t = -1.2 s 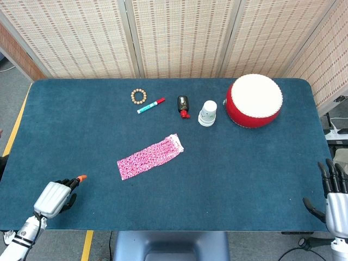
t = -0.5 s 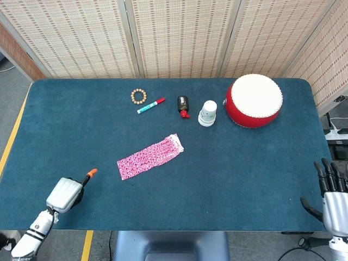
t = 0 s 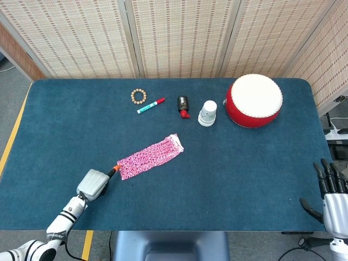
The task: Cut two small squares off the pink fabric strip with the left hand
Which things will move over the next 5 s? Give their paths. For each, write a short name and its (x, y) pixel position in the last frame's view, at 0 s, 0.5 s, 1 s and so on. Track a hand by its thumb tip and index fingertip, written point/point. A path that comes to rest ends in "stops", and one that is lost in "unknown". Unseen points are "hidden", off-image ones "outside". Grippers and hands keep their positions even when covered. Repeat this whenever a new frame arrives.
pink patterned card: (126, 169) (126, 169) (124, 168) (109, 168) (96, 174) (95, 179) (95, 179) (95, 179) hidden (95, 179) (95, 179)
pink patterned card: (134, 165) (134, 165) (134, 165) (134, 165) (134, 165) (134, 165) (134, 164) (128, 160) (113, 154) (101, 150) (98, 151)
left robot hand: (107, 184)/(120, 166) (111, 184)/(122, 167) (110, 184)/(121, 169) (96, 187)/(105, 170) (92, 185)/(103, 167) (111, 181)/(123, 161) (122, 181)/(134, 165) (119, 178)/(128, 164) (107, 173)/(115, 156) (98, 169)/(104, 151) (91, 174)/(98, 154)

